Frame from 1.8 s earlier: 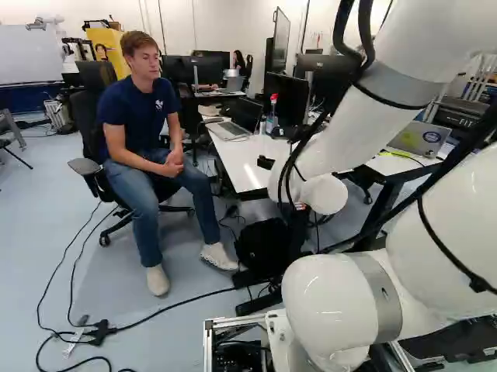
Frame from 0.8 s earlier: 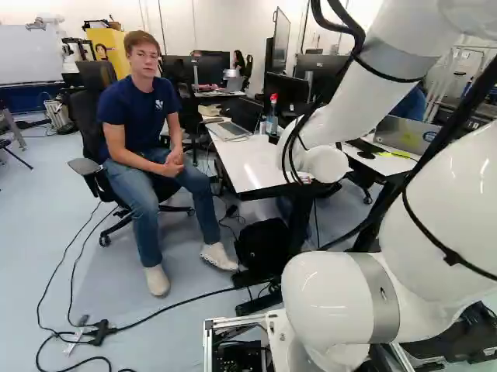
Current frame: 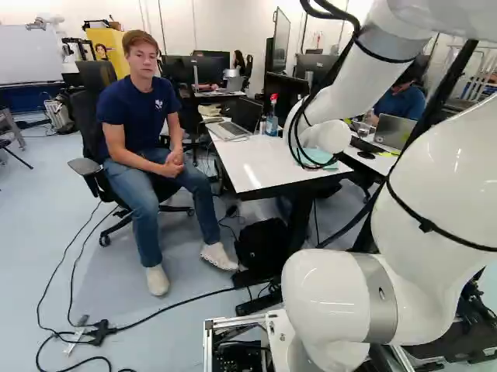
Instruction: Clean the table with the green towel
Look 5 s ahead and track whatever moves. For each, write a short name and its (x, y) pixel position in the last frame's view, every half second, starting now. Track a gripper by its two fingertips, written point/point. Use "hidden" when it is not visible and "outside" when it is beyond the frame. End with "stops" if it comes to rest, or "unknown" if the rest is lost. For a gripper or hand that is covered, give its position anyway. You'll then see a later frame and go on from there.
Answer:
robot's right gripper: (283, 134)/(315, 136) (289, 134)/(319, 137) (294, 135)/(324, 138) (298, 137)/(328, 141) (301, 139)/(330, 142) (301, 144)/(329, 148) (300, 151)/(327, 155) (299, 154)/(326, 158) stops

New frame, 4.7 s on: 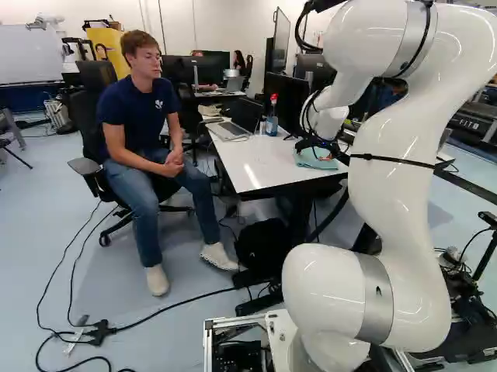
robot's right gripper: (299, 154)/(326, 158) (301, 155)/(323, 158) (301, 155)/(323, 158) (302, 152)/(324, 155) (302, 152)/(324, 155) (302, 153)/(323, 156) (305, 154)/(320, 157) (307, 155)/(316, 156) (310, 156)/(313, 156) stops

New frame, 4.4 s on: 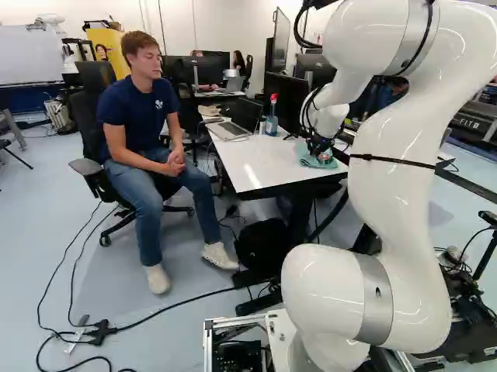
green towel: (315, 156) (315, 156) (315, 156) (316, 154) (317, 152) (317, 150) (311, 147) (300, 146) (289, 144) (279, 143) (269, 144)
robot's right gripper: (310, 157)/(313, 157) (310, 159)/(312, 159) (311, 157)/(313, 157) (312, 151)/(314, 151) (314, 144)/(316, 144) (315, 137)/(318, 137) (307, 134)/(309, 134) (296, 133)/(298, 133) (285, 132)/(287, 132) (274, 132)/(276, 132) (264, 132)/(266, 132)

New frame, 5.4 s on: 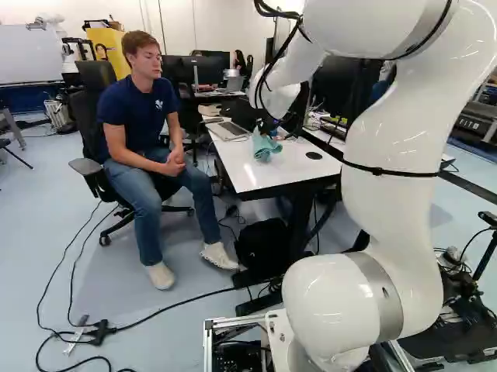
green towel: (266, 146) (263, 150) (259, 153) (256, 153) (257, 152) (258, 150) (259, 150) (259, 153) (262, 155) (265, 157) (267, 158)
robot's right gripper: (261, 135)/(263, 135) (259, 142)/(261, 142) (249, 149)/(251, 149) (246, 152)/(248, 152) (250, 152)/(252, 152) (253, 148)/(255, 148) (251, 148)/(253, 148) (250, 153)/(252, 152) (255, 157)/(257, 157) (261, 162)/(263, 162) (263, 158)/(265, 158)

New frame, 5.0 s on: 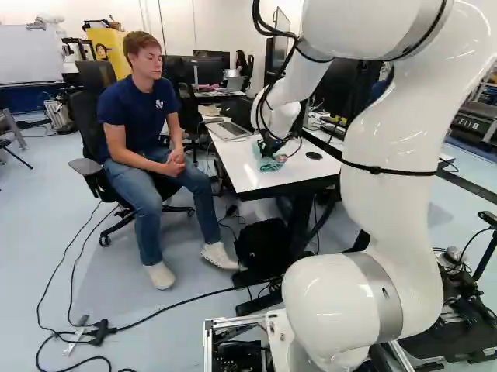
green towel: (267, 158) (263, 154) (259, 149) (257, 150) (257, 153) (261, 157) (264, 160) (265, 161) (269, 161) (269, 160) (260, 160)
robot's right gripper: (262, 158)/(265, 158) (258, 153)/(260, 153) (253, 149)/(255, 149) (248, 148)/(250, 148) (250, 153)/(252, 153) (255, 158)/(257, 157) (258, 159)/(261, 158) (260, 153)/(262, 153) (264, 150)/(267, 150) (266, 149)/(269, 149) (255, 149)/(258, 148)

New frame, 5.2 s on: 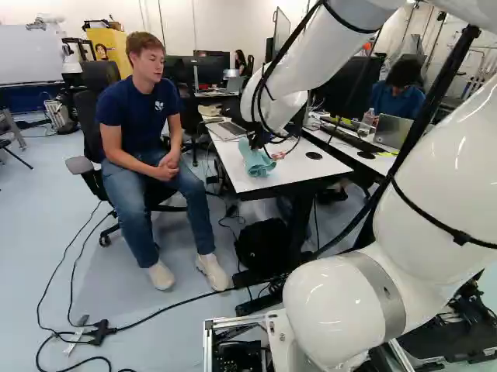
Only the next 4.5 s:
green towel: (256, 160) (245, 161) (238, 163) (237, 166) (235, 168) (236, 168) (241, 167) (248, 163) (252, 154) (252, 154)
robot's right gripper: (251, 149)/(254, 148) (239, 149)/(241, 148) (232, 151)/(235, 151) (231, 153)/(234, 154) (230, 155)/(233, 155) (231, 155)/(234, 155) (237, 155)/(240, 155) (245, 150)/(247, 150) (248, 140)/(250, 141) (247, 140)/(250, 140)

